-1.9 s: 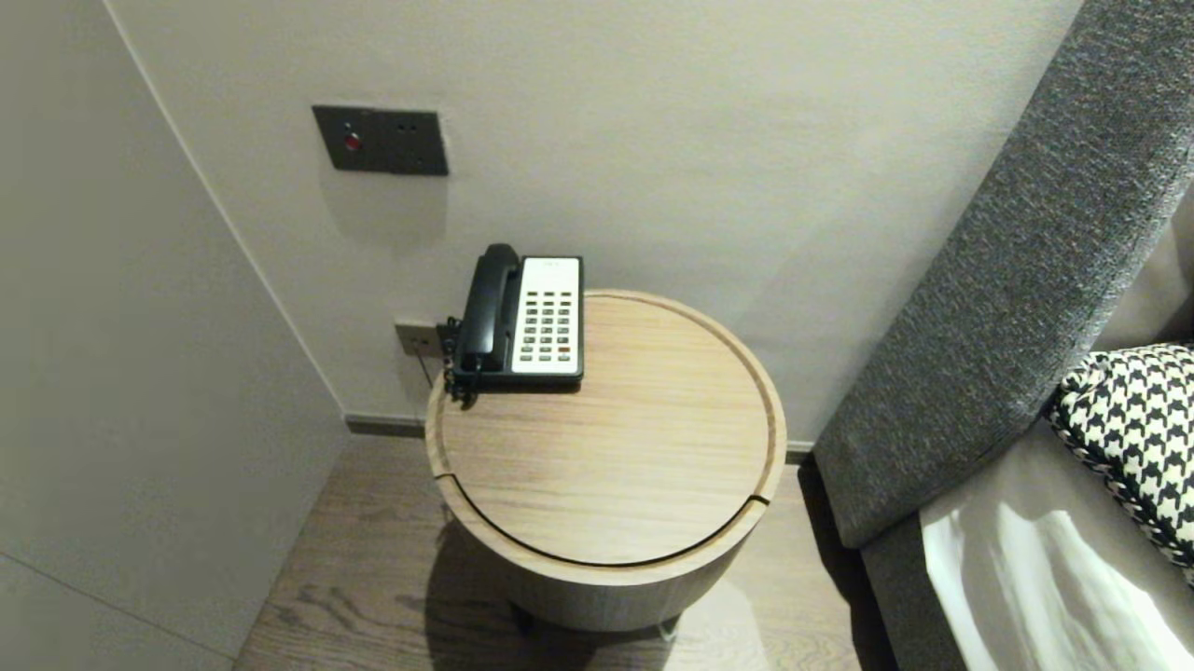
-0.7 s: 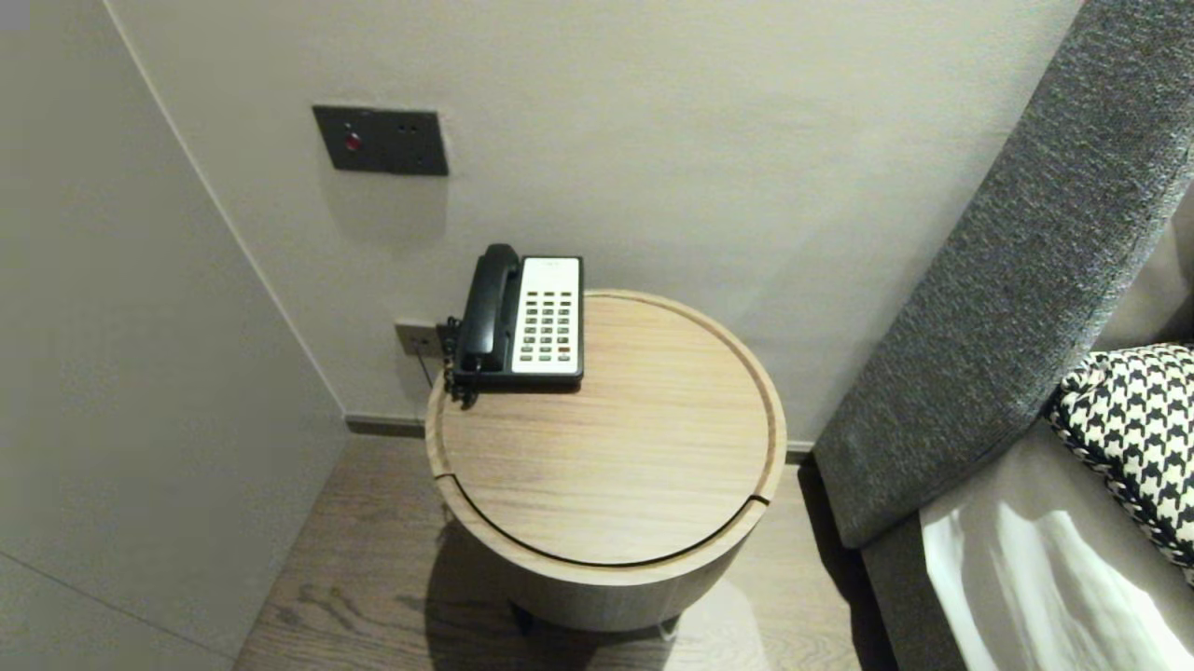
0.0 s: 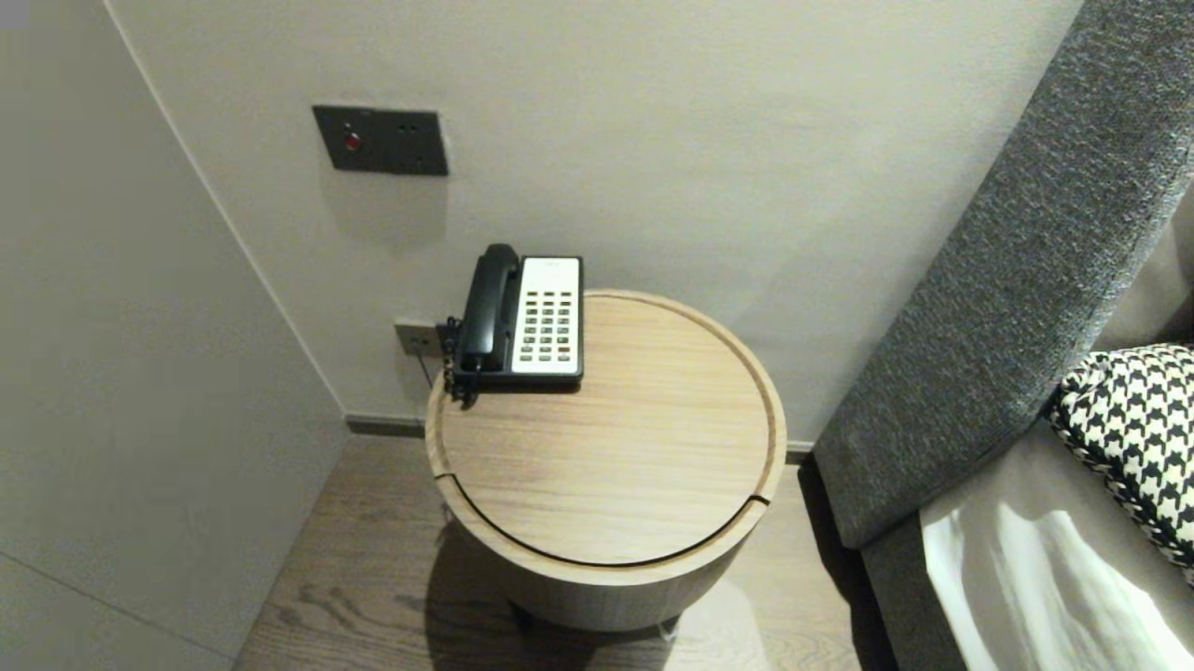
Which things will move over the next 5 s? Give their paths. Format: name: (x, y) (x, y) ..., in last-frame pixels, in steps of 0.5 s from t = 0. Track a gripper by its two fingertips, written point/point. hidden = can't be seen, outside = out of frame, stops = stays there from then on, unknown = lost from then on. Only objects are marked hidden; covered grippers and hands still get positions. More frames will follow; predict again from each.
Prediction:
robot's left gripper: outside (14, 482)/(17, 482) (192, 511)/(194, 511) (271, 548)/(273, 548) (313, 537)/(315, 537) (340, 542)/(342, 542) (368, 541)/(370, 541) (378, 540)/(380, 540) (407, 515)/(409, 515) (461, 491)/(462, 491) (476, 508)/(478, 508)

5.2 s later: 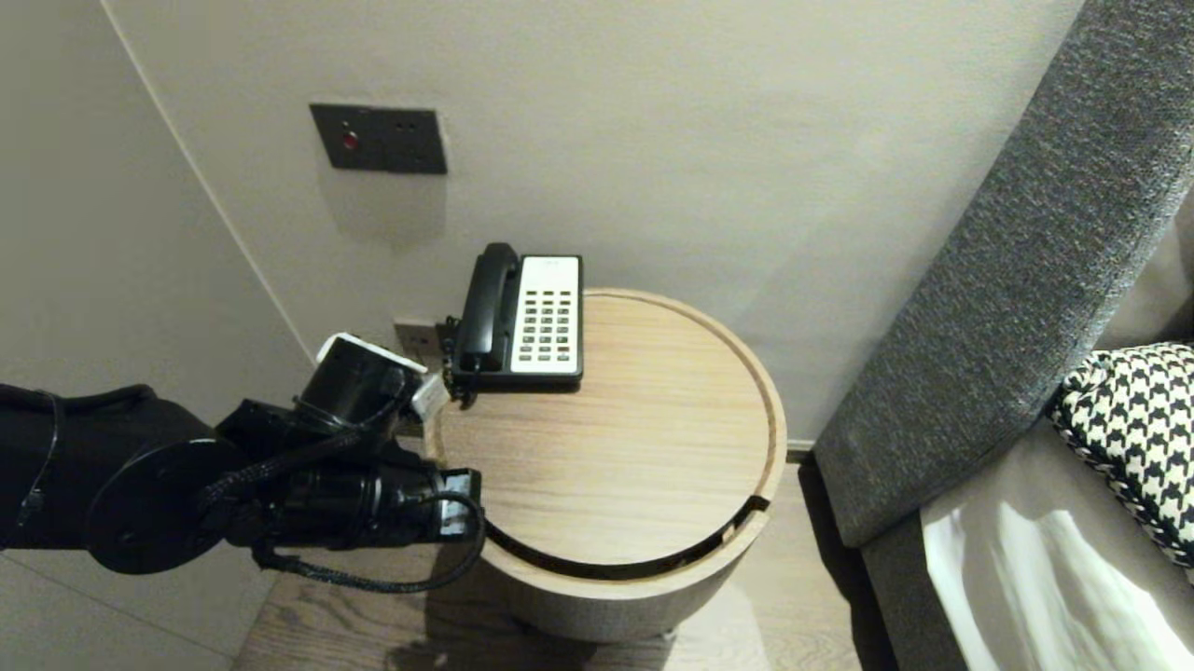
wooden drawer with curved front: (601, 520) (600, 544) (598, 568) (597, 593) (597, 621) (595, 648) (593, 662) stops
gold and white tissue pack: hidden hidden (569, 577) (569, 603) (567, 626) (565, 646) (565, 660) stops
robot's left gripper: (481, 520)/(482, 520) (498, 562)/(500, 562) (501, 597)/(503, 597) (502, 641)/(504, 641) outside outside outside outside outside (457, 659)/outside (468, 582)/outside

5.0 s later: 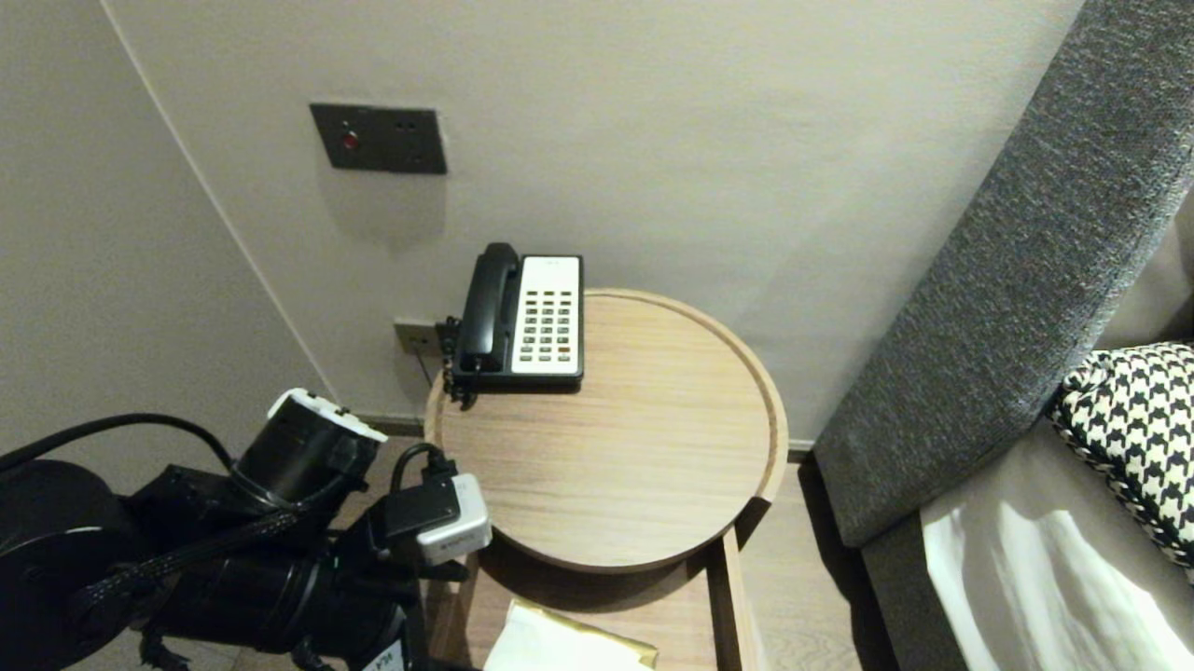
gold and white tissue pack: (565, 662) (565, 662) (565, 662) (565, 662) (565, 662) (567, 663) (569, 665) (564, 667) (589, 658) (600, 576) (583, 504)
robot's left gripper: (468, 582)/outside (512, 616)/outside (534, 621)/outside (560, 611)/outside (564, 612)/outside (577, 610)/outside (570, 619)/outside (565, 652)/outside (581, 640)/outside (598, 550)/(609, 625) (561, 430)/(592, 469)

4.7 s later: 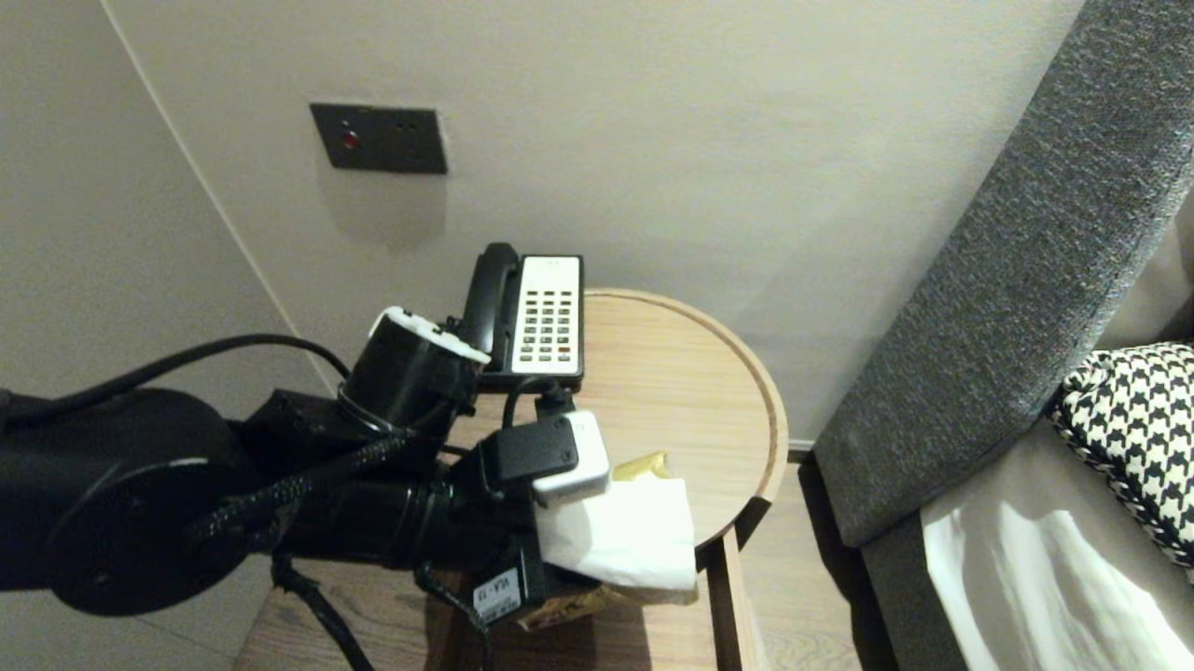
gold and white tissue pack: (601, 542) (574, 484) (554, 437) (577, 454) (580, 466) stops
robot's left gripper: (584, 510)/(600, 578) (541, 412)/(577, 436) (535, 430)/(574, 449) (549, 438)/(602, 464) (546, 429)/(619, 466) (528, 376)/(617, 413) (457, 386)/(517, 409) (387, 512)/(389, 513) outside outside outside

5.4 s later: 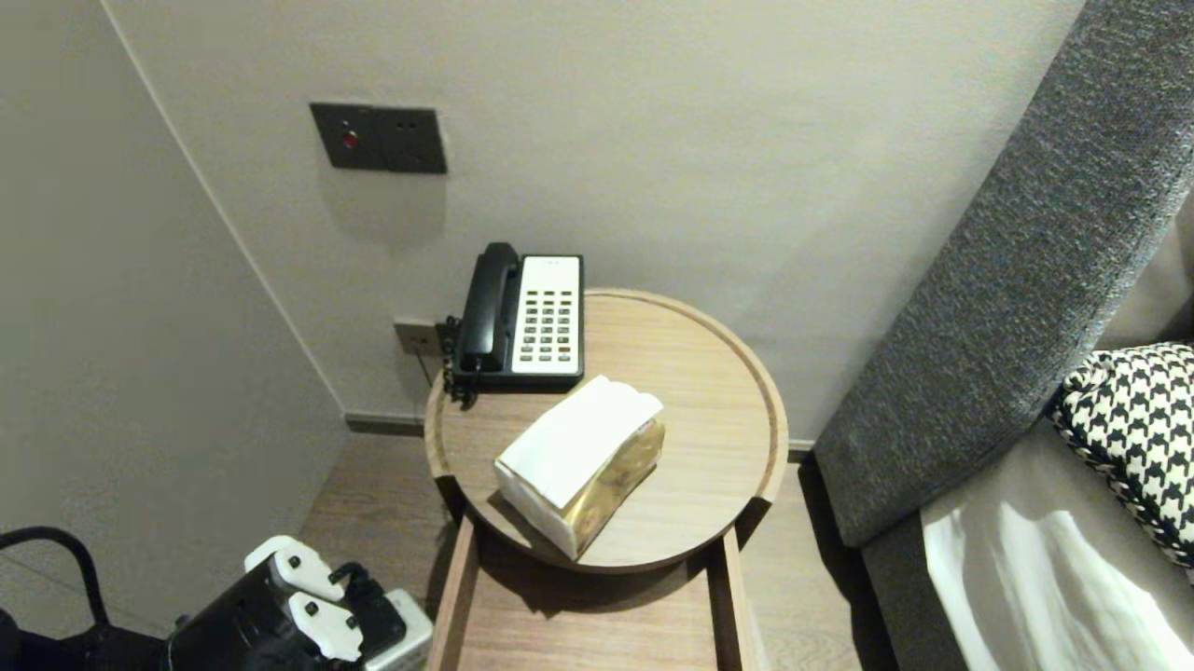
wooden drawer with curved front: (593, 664) (595, 648) (597, 613) (599, 571) (600, 542) (601, 513) stops
robot's left gripper: outside outside outside (461, 647)/(463, 649) (479, 583)/(481, 584) (492, 556)/(494, 557) (488, 557)/(490, 557) (458, 581)/(459, 582) (369, 567)/(371, 567) (246, 517)/(248, 517) (122, 517)/(125, 517)

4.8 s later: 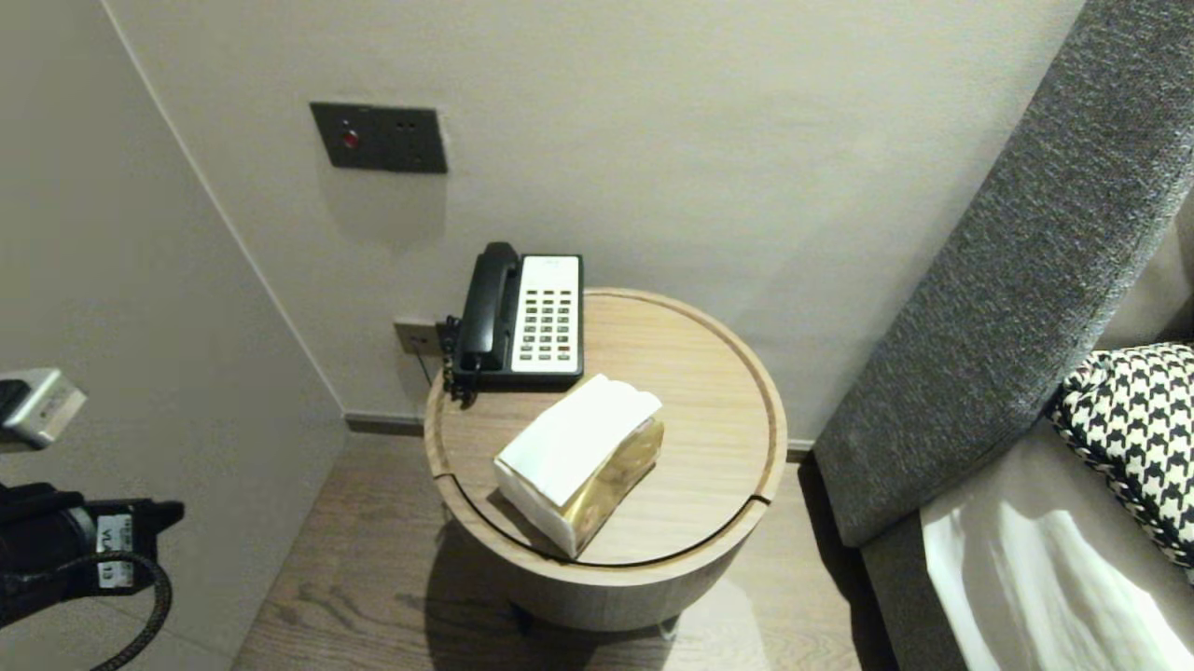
robot's left gripper: (178, 513)/(181, 513) (43, 610)/(46, 609) outside outside outside outside outside outside outside outside outside

